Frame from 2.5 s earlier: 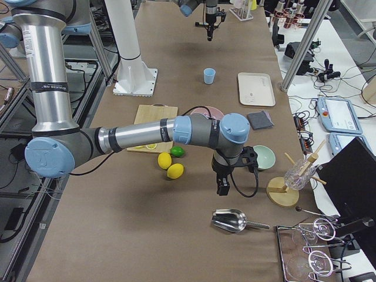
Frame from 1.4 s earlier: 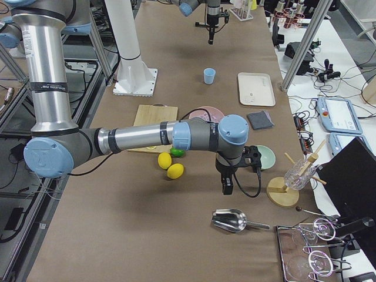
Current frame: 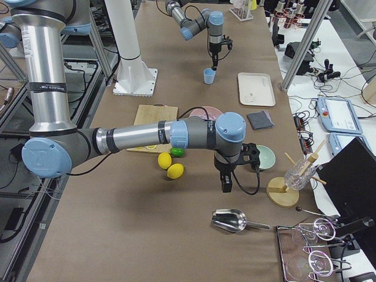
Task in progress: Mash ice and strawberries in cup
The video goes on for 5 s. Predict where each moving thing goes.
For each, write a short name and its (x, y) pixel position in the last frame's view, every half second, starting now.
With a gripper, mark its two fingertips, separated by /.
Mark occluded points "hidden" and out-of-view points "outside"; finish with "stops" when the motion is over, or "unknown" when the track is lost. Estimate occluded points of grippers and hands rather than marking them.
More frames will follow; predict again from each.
robot's left gripper: (215, 67)/(215, 70) (213, 68)/(213, 70) (210, 66)/(211, 70) (210, 53)/(211, 60) (218, 37)/(217, 44) (220, 26)/(218, 32) (220, 19)/(219, 25) (217, 18)/(216, 24) (215, 19)/(215, 24) (213, 21)/(213, 25) (212, 24)/(211, 27)

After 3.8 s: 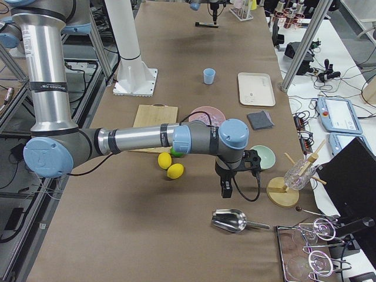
steel muddler with black tip: (207, 25) (207, 25) (207, 25) (207, 25) (214, 26) (215, 31) (212, 38) (210, 45) (214, 46) (218, 47) (219, 51)
robot's left gripper: (216, 19)/(215, 24) (214, 21)/(214, 25) (212, 23)/(211, 27) (212, 25)/(211, 27) (218, 26)/(217, 27) (227, 27)/(226, 27) (227, 33)/(225, 33) (214, 45)/(211, 44) (217, 40)/(213, 39) (222, 41)/(219, 41) (224, 46)/(220, 46)

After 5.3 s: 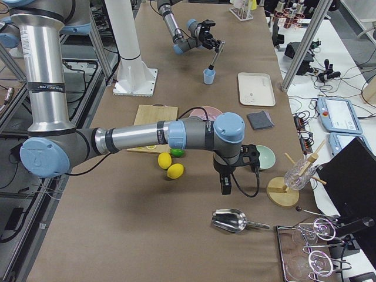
steel muddler with black tip: (217, 56) (214, 60) (212, 62) (213, 59) (213, 59) (214, 60) (215, 60) (215, 59) (215, 58) (215, 56) (215, 53)
robot's left gripper: (222, 51)/(218, 51) (218, 57)/(215, 58) (217, 57)/(214, 58) (218, 54)/(215, 54) (218, 56)/(214, 57) (216, 58)/(213, 59) (220, 54)/(217, 55) (219, 56)/(216, 57) (218, 57)/(215, 58) (223, 49)/(220, 50) (222, 50)/(219, 50)
robot's right gripper: (222, 169)/(224, 191) (221, 170)/(223, 192) (219, 171)/(222, 193) (219, 172)/(221, 194) (219, 172)/(221, 194) (218, 173)/(220, 195) (217, 174)/(219, 196) stops

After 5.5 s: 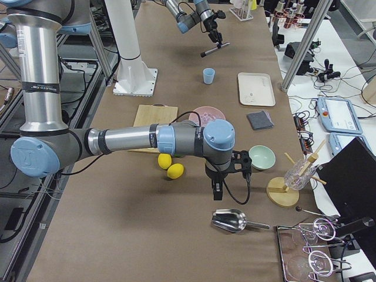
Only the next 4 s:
steel muddler with black tip: (215, 49) (213, 39) (212, 32) (211, 25) (210, 23) (209, 26) stops
robot's left gripper: (222, 48)/(220, 48) (219, 41)/(219, 41) (219, 29)/(219, 30) (217, 21)/(217, 23) (214, 20)/(214, 22) (218, 16)/(217, 20) (224, 6)/(224, 10) outside outside

